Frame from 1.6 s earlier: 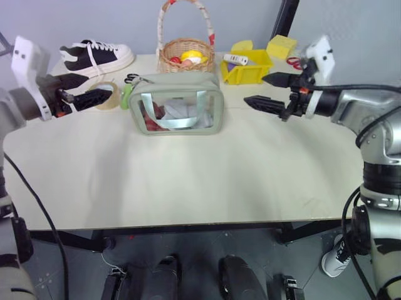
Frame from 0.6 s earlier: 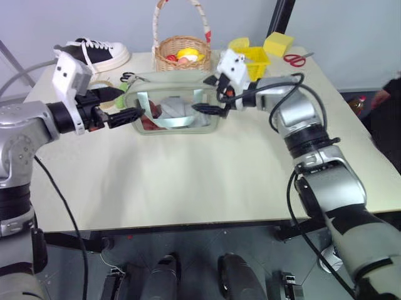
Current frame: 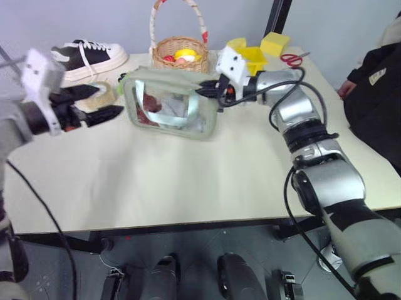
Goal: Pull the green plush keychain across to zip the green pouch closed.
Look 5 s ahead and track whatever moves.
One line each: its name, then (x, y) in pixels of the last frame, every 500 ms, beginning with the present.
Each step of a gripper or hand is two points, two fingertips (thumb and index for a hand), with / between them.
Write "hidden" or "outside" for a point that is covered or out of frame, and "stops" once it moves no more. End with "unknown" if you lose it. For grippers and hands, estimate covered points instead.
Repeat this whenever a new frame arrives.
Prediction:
green zippered pouch: (170, 103) (175, 115) (179, 127) (183, 136) (182, 136) (181, 136) (181, 136) (181, 133) (178, 126) (184, 133) (183, 132)
green plush keychain: (124, 86) (125, 102) (126, 118) (127, 129) (127, 123) (125, 121) (126, 121) (123, 115) (120, 103) (123, 131) (125, 127)
left gripper: (100, 89)/(124, 108) (104, 103)/(126, 120) (108, 117)/(127, 132) (114, 129)/(128, 140) (127, 125)/(127, 127) (133, 107)/(136, 111) (119, 122)/(131, 134) (130, 117)/(133, 121) (129, 105)/(130, 107) (128, 133)/(129, 135) (129, 128)/(131, 132)
right gripper: (199, 84)/(195, 91) (206, 96)/(202, 103) (212, 109)/(209, 116) (218, 119)/(215, 126) stops
bystander's hand: (338, 92)/(342, 99) (350, 100)/(353, 107) (361, 108)/(363, 116) (366, 111)/(368, 120) (357, 103)/(358, 111) (379, 119)/(381, 127) (379, 121)/(382, 128) (349, 108)/(353, 116) (357, 111)/(360, 120) (377, 121)/(380, 130) (375, 119)/(377, 129)

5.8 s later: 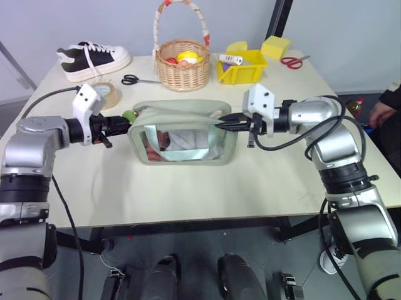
green plush keychain: (128, 121) (130, 118) (137, 113) (160, 109) (163, 105) (163, 103) (163, 103) (166, 102) (174, 98) (238, 90) (255, 105)
left gripper: (130, 121)/(133, 127) (131, 123)/(134, 128) (138, 115)/(141, 123) (151, 97)/(159, 119) (138, 110)/(146, 137) (138, 117)/(145, 138) (139, 122)/(144, 131) (141, 123)/(145, 129) (143, 123)/(147, 129) (143, 124)/(148, 130) (143, 120)/(149, 131)
right gripper: (218, 119)/(214, 126) (219, 119)/(215, 126) (219, 119)/(215, 125) (217, 118)/(213, 125) (216, 118)/(213, 125) (215, 101)/(210, 118) (213, 75)/(206, 107) (175, 78)/(165, 108) (171, 92)/(166, 103) (235, 89)/(231, 96) (263, 93)/(255, 101)
bystander's hand: (370, 118)/(373, 127) (358, 111)/(362, 121) (353, 111)/(358, 120) (364, 117)/(368, 126) (353, 110)/(358, 120) (358, 109)/(362, 118) (372, 112)/(375, 120) (358, 108)/(361, 117) (364, 116)/(367, 126) outside outside

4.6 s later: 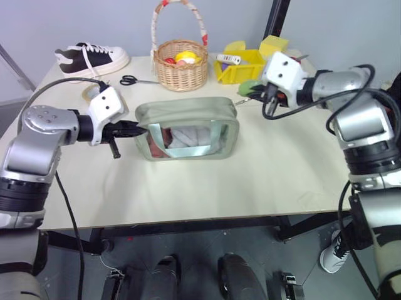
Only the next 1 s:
green plush keychain: (253, 89) (254, 109) (248, 130)
left gripper: (143, 124)/(148, 131) (142, 119)/(149, 131) (138, 112)/(148, 132)
right gripper: (250, 88)/(246, 95) (266, 93)/(256, 102) (277, 92)/(260, 105)

